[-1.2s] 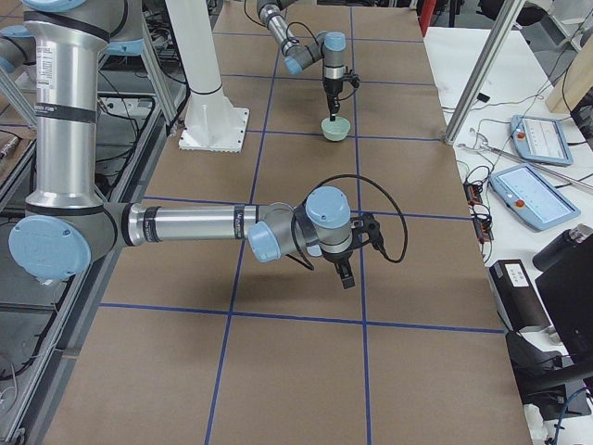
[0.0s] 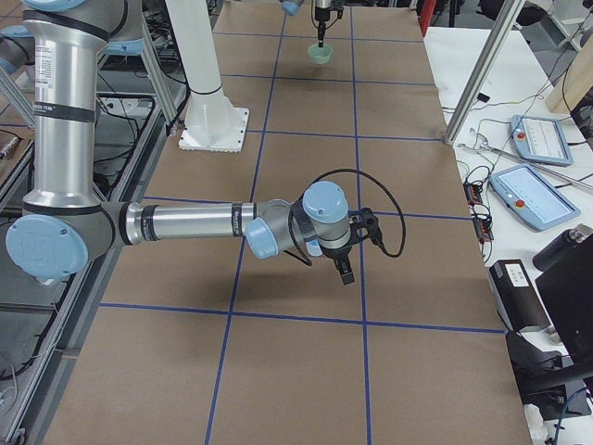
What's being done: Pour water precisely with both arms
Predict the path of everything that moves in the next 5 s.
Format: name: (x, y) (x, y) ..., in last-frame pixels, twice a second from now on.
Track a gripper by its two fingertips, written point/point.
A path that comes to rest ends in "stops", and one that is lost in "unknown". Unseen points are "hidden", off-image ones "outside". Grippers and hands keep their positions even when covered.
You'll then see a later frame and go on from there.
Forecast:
robot's left gripper: (321, 48)/(321, 48) (320, 46)/(320, 46) (322, 42)/(322, 44) (334, 20)/(333, 25) (341, 2)/(339, 10) outside/(337, 2) outside/(327, 2) outside/(330, 1) stops
robot's right gripper: (336, 248)/(347, 277) (335, 249)/(346, 278) (335, 248)/(346, 277) (336, 249)/(345, 278) (336, 254)/(343, 284) (334, 261)/(340, 292) (333, 262)/(338, 293) (335, 261)/(339, 291) (336, 259)/(340, 290) (336, 256)/(340, 286) (331, 260)/(334, 291)

